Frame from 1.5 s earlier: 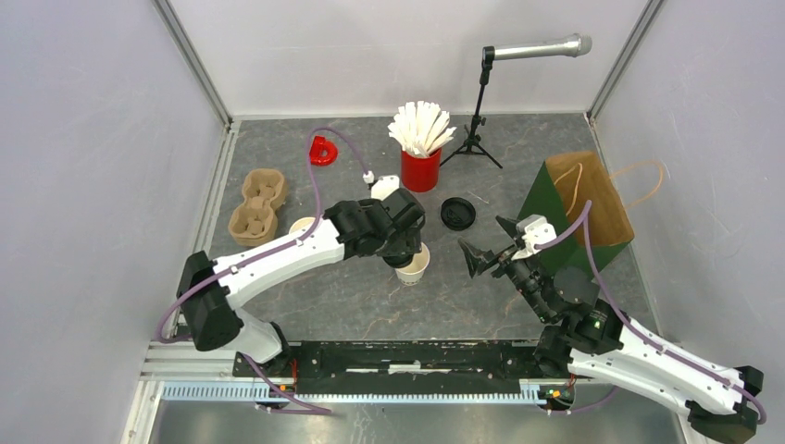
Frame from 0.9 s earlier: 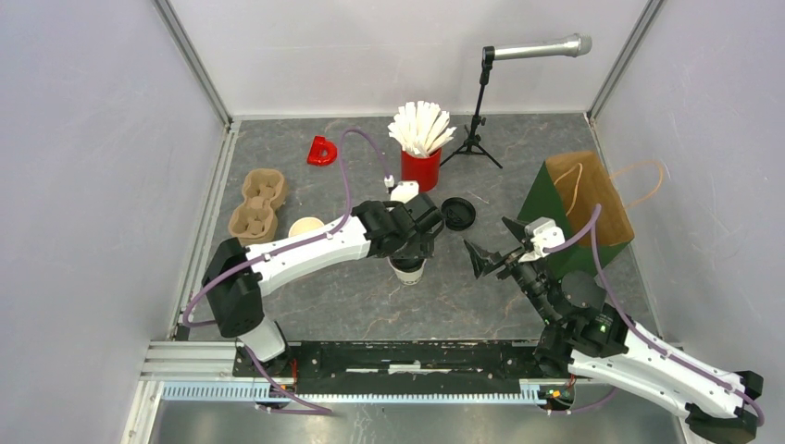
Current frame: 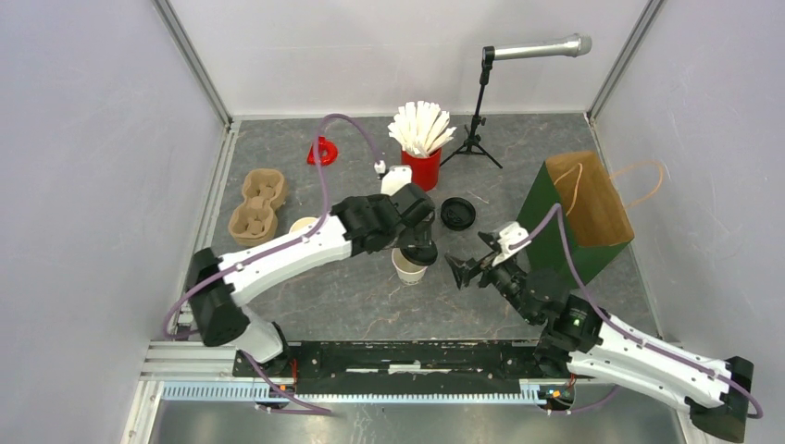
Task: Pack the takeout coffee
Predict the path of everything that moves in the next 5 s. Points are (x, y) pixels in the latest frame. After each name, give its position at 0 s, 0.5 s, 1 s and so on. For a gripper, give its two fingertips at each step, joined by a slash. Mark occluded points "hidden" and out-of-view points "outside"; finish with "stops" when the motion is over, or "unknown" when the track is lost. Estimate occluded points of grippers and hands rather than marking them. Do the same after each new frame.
black plastic lid: (420, 251) (420, 250) (420, 249) (419, 248) (431, 242) (438, 239) (438, 239) (438, 239) (438, 239) (439, 241) (441, 231)
robot's left gripper: (384, 234)/(420, 234) (367, 242)/(399, 237) (380, 247)/(409, 241) (381, 250)/(409, 242) (381, 251)/(408, 244) (365, 251)/(392, 246) (339, 239)/(370, 245) (331, 246)/(361, 256) (332, 247)/(361, 255) (332, 248)/(359, 256) (333, 241)/(361, 248)
robot's right gripper: (444, 255)/(475, 234) (419, 275)/(440, 242) (421, 290)/(431, 252) (417, 294)/(418, 257) (415, 290)/(414, 254) (420, 262)/(436, 231) (457, 235)/(469, 230) (455, 238)/(461, 235) (453, 236)/(458, 234) (455, 234)/(456, 234) (457, 224)/(457, 224)

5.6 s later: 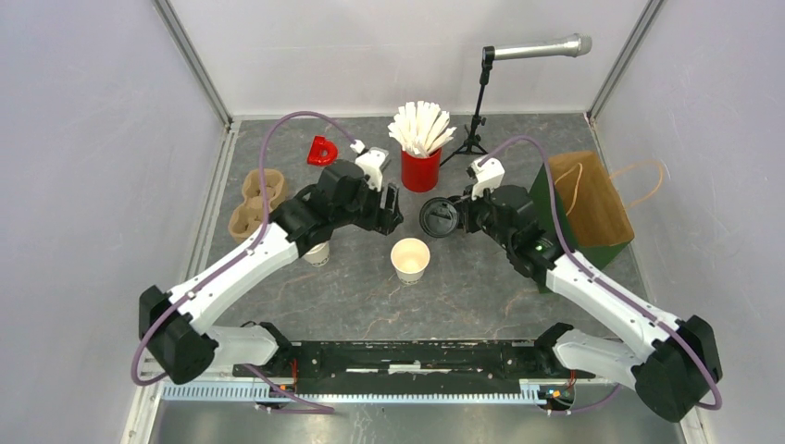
black plastic lid: (439, 217) (433, 218) (429, 220) (420, 220) (417, 216) (423, 224) (424, 229) (424, 232) (427, 231) (425, 222) (431, 233)
robot's left gripper: (378, 209)/(401, 218) (401, 201)/(418, 210) (410, 208)/(416, 211) (412, 212)/(412, 212) (402, 206)/(402, 206) (415, 225)/(415, 225) (417, 232)/(417, 232) (417, 234)/(417, 234) (408, 229)/(420, 225) (346, 215)/(376, 220) (325, 234)/(356, 242)
robot's right gripper: (456, 203)/(456, 203) (450, 203)/(450, 203) (447, 203)/(447, 203) (434, 208)/(457, 192) (440, 259)/(459, 217) (427, 263)/(446, 221) (417, 255)/(439, 216) (418, 254)/(438, 220) (421, 252)/(439, 218) (416, 235)/(433, 207) (427, 244)/(445, 221)

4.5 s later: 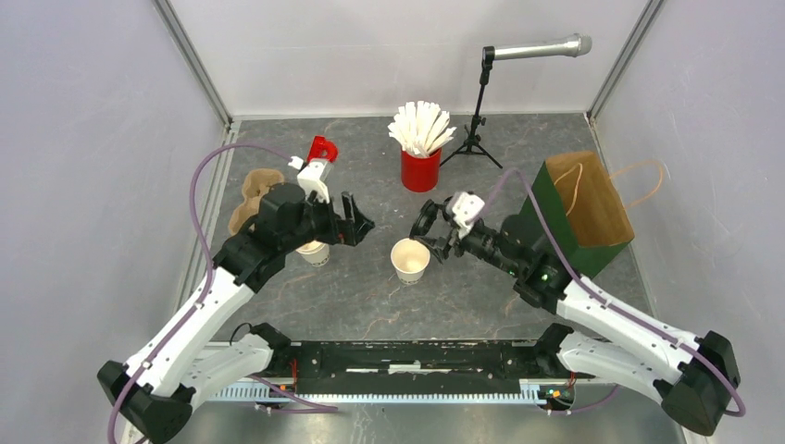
black plastic lid: (424, 221) (432, 234) (429, 243) (420, 249) (417, 253) (413, 253) stops
robot's left gripper: (342, 218)/(372, 223) (326, 235)/(357, 243) (368, 249)/(389, 249) (379, 247)/(397, 245) (380, 249)/(397, 246) (378, 250)/(395, 246) (379, 250)/(399, 246) (384, 253)/(402, 248) (384, 253)/(400, 250) (382, 250)/(399, 248) (379, 247)/(397, 245)
robot's right gripper: (416, 235)/(433, 206) (427, 245)/(446, 221) (425, 251)/(442, 227) (412, 257)/(428, 233) (407, 258)/(423, 234) (403, 258)/(419, 233) stops

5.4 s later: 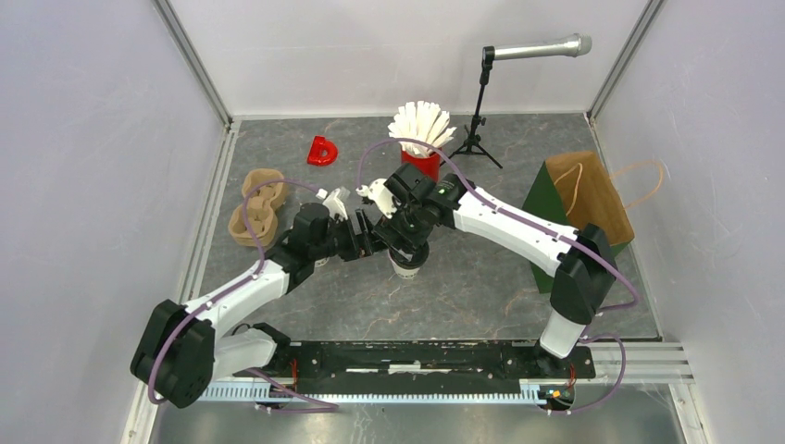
black plastic lid: (408, 253) (406, 251) (400, 260) (402, 261) (408, 258) (406, 255) (417, 264) (419, 264) (420, 265) (420, 262) (423, 253)
white paper cup: (408, 259) (407, 257) (414, 262) (418, 262) (424, 263) (424, 264) (437, 274) stops
robot's left gripper: (374, 248)/(392, 243) (374, 247)/(392, 241) (377, 250)/(392, 245) (381, 248)/(394, 244) (378, 249)/(390, 245) (375, 254)/(388, 250) (379, 259)/(392, 254) (389, 269)/(397, 259) (407, 278)/(410, 263) (412, 267)/(412, 261) (415, 253)/(415, 250)
robot's right gripper: (399, 256)/(413, 233) (394, 251)/(408, 229) (393, 253)/(408, 230) (401, 250)/(412, 234) (408, 246)/(415, 237) (410, 241)/(413, 236) (415, 248)/(418, 244) (416, 247)/(419, 243) (417, 248)/(420, 244) (417, 246)/(420, 242) (419, 235)/(425, 227)

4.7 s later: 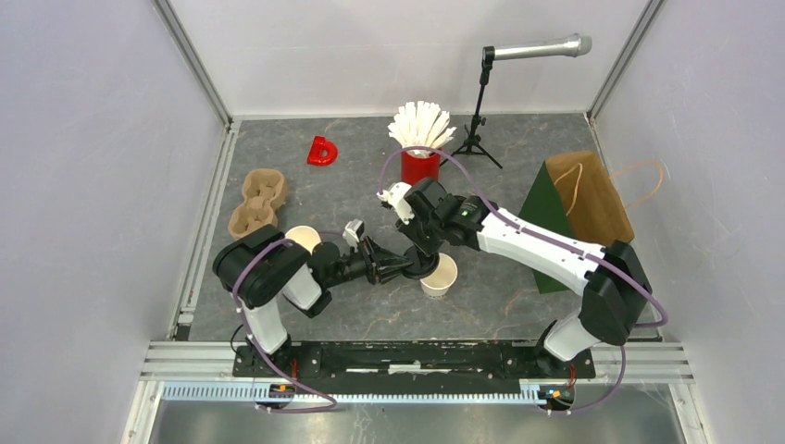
black plastic lid: (421, 261) (424, 249) (441, 268) (442, 268) (438, 271) stops
robot's left gripper: (412, 263)/(412, 260) (415, 250)/(416, 247) (420, 264)/(423, 261) (416, 265)/(424, 262) (407, 275)/(421, 270) (417, 274)/(430, 268) (415, 276)/(426, 270) stops
robot's right gripper: (417, 246)/(421, 241) (423, 225)/(432, 216) (445, 237)/(457, 226) (449, 253)/(460, 244) (437, 269)/(446, 260) (433, 270)/(440, 262) (433, 273)/(446, 259) (428, 285)/(438, 267) (427, 288)/(437, 266) (435, 289)/(440, 256) (437, 311)/(434, 277)

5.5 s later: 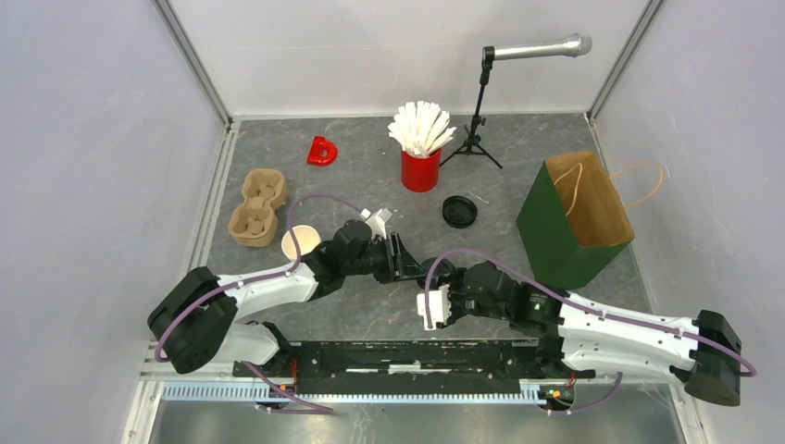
robot's right gripper: (433, 300)/(431, 278) (429, 292)/(428, 272) (434, 302)/(435, 273) (431, 300)/(439, 268) (441, 271)/(463, 252) (444, 259)/(473, 249) (444, 266)/(467, 259) (448, 263)/(464, 258) (451, 261)/(459, 258) stops

